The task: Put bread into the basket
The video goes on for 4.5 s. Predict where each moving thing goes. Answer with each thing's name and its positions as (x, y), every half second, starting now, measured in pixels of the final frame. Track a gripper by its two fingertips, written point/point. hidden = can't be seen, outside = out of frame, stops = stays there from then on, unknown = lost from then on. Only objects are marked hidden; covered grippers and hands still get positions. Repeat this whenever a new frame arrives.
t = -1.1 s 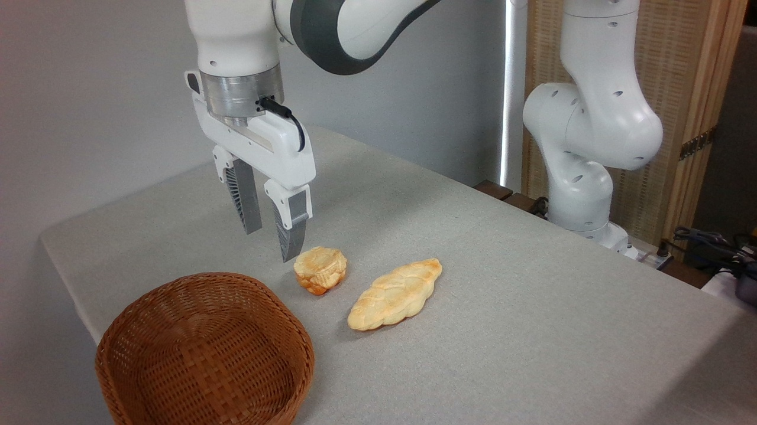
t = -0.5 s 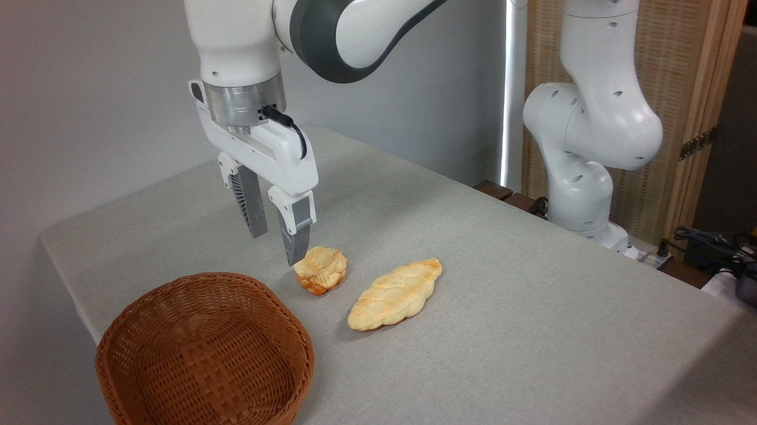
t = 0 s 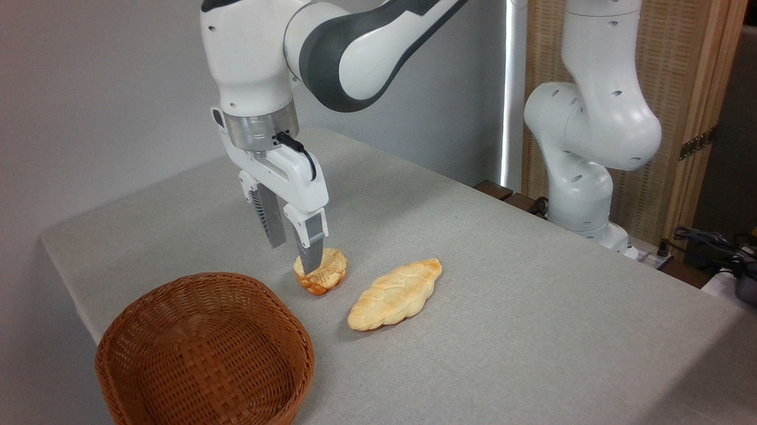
round golden bread roll: (321, 269) (320, 269) (319, 268) (317, 265) (315, 262) (314, 261) (312, 263) (284, 249) (234, 265) (178, 306)
white gripper with gray fingers: (279, 244)/(312, 272) (291, 250)/(323, 275) (304, 256)/(334, 278) (308, 257)/(337, 278) (306, 257)/(334, 279) (306, 260)/(331, 279) (302, 260)/(321, 274) (273, 244)/(293, 259) (233, 241)/(256, 263) (195, 253)/(222, 284)

